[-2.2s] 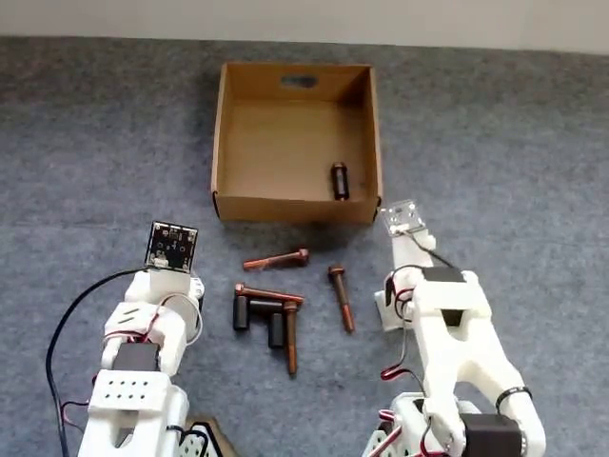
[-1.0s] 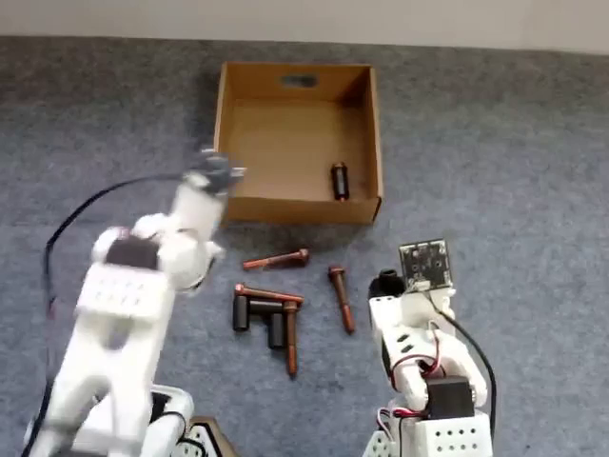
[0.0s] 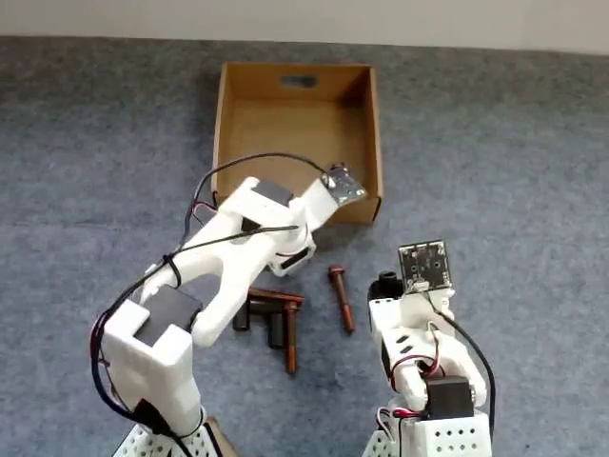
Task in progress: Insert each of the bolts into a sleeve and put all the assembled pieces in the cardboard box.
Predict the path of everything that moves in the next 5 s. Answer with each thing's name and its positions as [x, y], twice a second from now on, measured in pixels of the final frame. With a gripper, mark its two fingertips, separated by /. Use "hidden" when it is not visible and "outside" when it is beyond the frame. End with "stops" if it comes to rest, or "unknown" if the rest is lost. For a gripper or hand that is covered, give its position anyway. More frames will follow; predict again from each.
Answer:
copper bolt: hidden hidden hidden hidden [179, 311] hidden hidden [181, 311] hidden [173, 188] [191, 144]
black sleeve: [388, 284] [388, 284] [388, 284] [388, 285] [388, 286] [388, 286] [388, 286] [385, 282] [368, 266] [351, 244] [309, 230]
left gripper: [273, 253]/[281, 267] [230, 255]/[239, 266] [183, 279]/[194, 288] [169, 298]/[180, 306] [174, 302]/[188, 312] [167, 301]/[191, 317] [169, 303]/[190, 318] [178, 292]/[190, 300] [177, 259]/[190, 265] [160, 194]/[178, 198] [179, 146]/[207, 141]
right gripper: [374, 285]/[400, 282] [374, 285]/[400, 282] [374, 285]/[400, 282] [374, 285]/[400, 283] [373, 287]/[400, 284] [373, 287]/[400, 284] [373, 287]/[400, 284] [370, 283]/[396, 280] [353, 265]/[380, 261] [336, 242]/[364, 235] [295, 231]/[321, 219]

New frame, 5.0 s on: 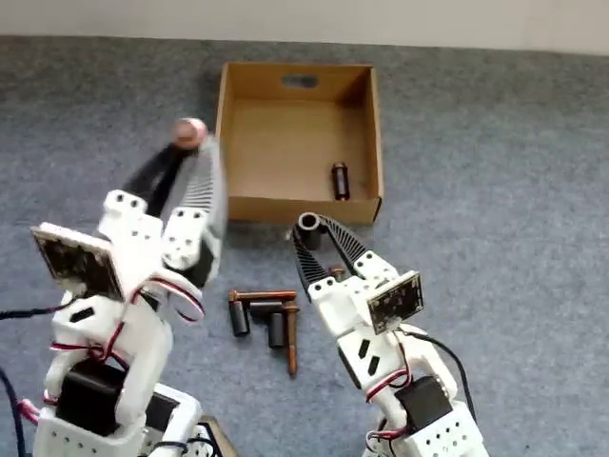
copper bolt: [191, 144] [296, 152] [317, 170] [315, 184] [312, 198] [311, 210] [311, 220] [310, 229] [309, 207] [307, 177] [305, 148]
black sleeve: [309, 230] [310, 235] hidden hidden hidden hidden hidden [311, 238] [310, 215] [307, 185] [305, 156]
left gripper: [179, 146]/[207, 141] [284, 154]/[310, 154] [305, 172]/[332, 174] [305, 182]/[330, 186] [304, 192]/[327, 198] [297, 201]/[324, 210] [282, 208]/[320, 219] [267, 215]/[316, 229] [245, 238]/[285, 250] [221, 265]/[247, 273] [197, 292]/[209, 296]
right gripper: [295, 231]/[321, 219] [295, 237]/[321, 224] [297, 238]/[323, 226] [297, 240]/[322, 227] [296, 242]/[322, 229] [296, 242]/[322, 230] [297, 241]/[323, 229] [299, 239]/[324, 228] [296, 214]/[324, 204] [292, 183]/[323, 174] [288, 152]/[322, 145]

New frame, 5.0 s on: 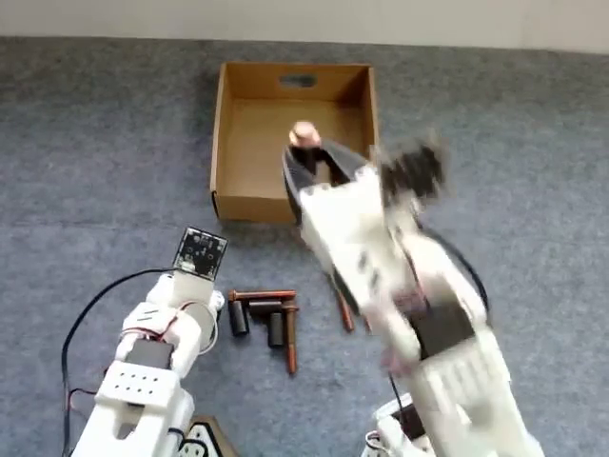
copper bolt: [305, 148] [307, 139] [307, 133] hidden hidden hidden hidden hidden hidden hidden hidden
black sleeve: [305, 156] hidden hidden hidden hidden hidden hidden hidden hidden [290, 188] [318, 186]
assembled bolt and sleeve: [340, 181] hidden hidden hidden hidden hidden hidden hidden [350, 181] hidden [357, 182]
right gripper: [288, 152]/[322, 145] [294, 144]/[319, 139] [302, 152]/[322, 148] [308, 176]/[328, 172] [314, 186]/[334, 183] [317, 191]/[337, 187] [299, 192]/[319, 187] [282, 193]/[302, 186] [269, 194]/[291, 185] [285, 193]/[303, 186] [312, 185]/[327, 181]

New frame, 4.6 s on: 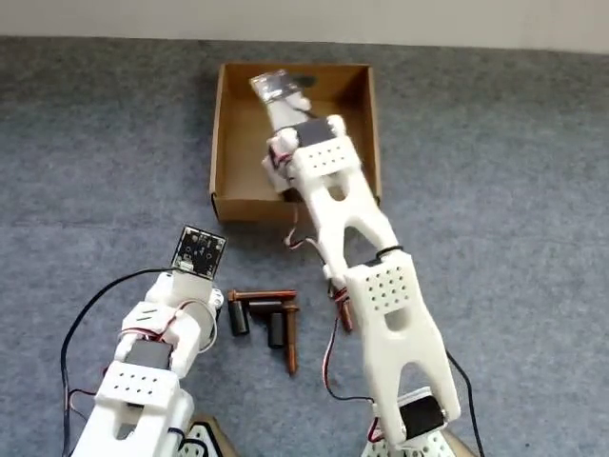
copper bolt: hidden hidden hidden [329, 184] hidden hidden [341, 178] stops
black sleeve: [290, 188] [325, 186] [328, 186] [330, 187] hidden hidden [342, 181] stops
copper bolt: [291, 337] [291, 337] [291, 337] [291, 337] [291, 337] [291, 337] [291, 337] [291, 337] [291, 337] [291, 337] [304, 340]
left gripper: [196, 291]/[208, 295] [196, 291]/[208, 295] [196, 291]/[208, 295] [196, 291]/[208, 295] [196, 291]/[208, 295] [196, 291]/[208, 295] [188, 292]/[200, 295] [151, 293]/[164, 293] [92, 296]/[104, 290] [92, 296]/[104, 290] [100, 295]/[112, 290]
right gripper: [290, 192]/[306, 187] [318, 184]/[332, 180] [310, 186]/[324, 181] [310, 189]/[323, 185] [329, 183]/[341, 181] [331, 162]/[344, 159] [339, 183]/[353, 181] [324, 270]/[342, 263] [271, 336]/[293, 319] [266, 339]/[293, 323] [319, 331]/[343, 320]

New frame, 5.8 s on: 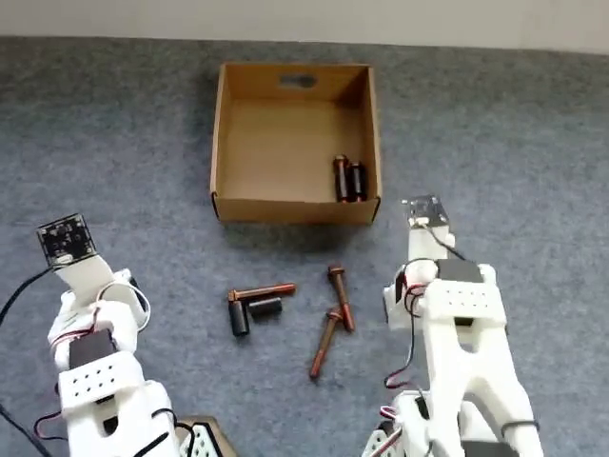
copper bolt: [325, 344] [325, 344] [325, 344] [325, 344] [325, 344] [325, 344] [311, 336] [287, 324] [264, 312] [172, 302] [114, 291]
left gripper: [112, 292]/[125, 288] [114, 292]/[127, 288] [117, 290]/[129, 288] [161, 287]/[176, 290] [205, 283]/[223, 293] [281, 319]/[304, 331] [300, 326]/[321, 338] [279, 314]/[297, 324] [258, 303]/[273, 309] [167, 293]/[181, 295] [105, 283]/[121, 280]
right gripper: [402, 317]/[422, 315] [402, 331]/[422, 330] [422, 306]/[442, 306] [419, 303]/[439, 305] [417, 300]/[436, 304] [422, 292]/[441, 297] stops

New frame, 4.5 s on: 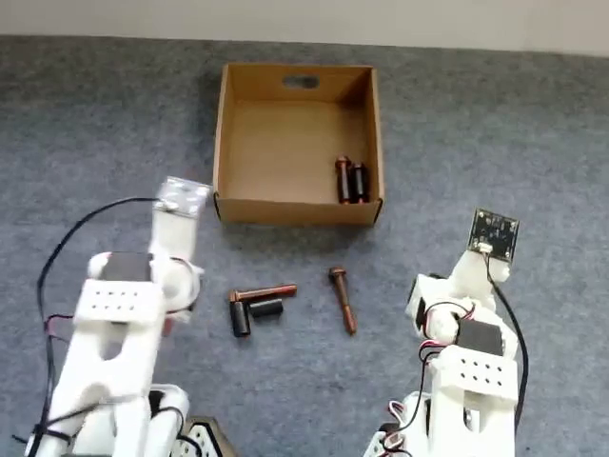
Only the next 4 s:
copper bolt: [172, 302] [114, 291] [104, 295] [105, 296] [105, 285] [110, 269] [134, 250] [227, 228] [320, 207]
black sleeve: hidden hidden hidden hidden hidden hidden [338, 250] [334, 245] [329, 241]
left gripper: [167, 293]/[181, 295] [105, 283]/[121, 280] [96, 289]/[115, 289] [97, 290]/[118, 291] [97, 277]/[114, 277] [101, 259]/[116, 258] [123, 238]/[141, 237] [212, 217]/[234, 215] [301, 195]/[328, 193]
right gripper: [423, 290]/[442, 295] [423, 290]/[442, 295] [423, 290]/[442, 295] [423, 290]/[442, 295] [423, 290]/[442, 295] [380, 273]/[404, 274] [321, 250]/[352, 243] [317, 245]/[346, 237] [314, 241]/[341, 231]

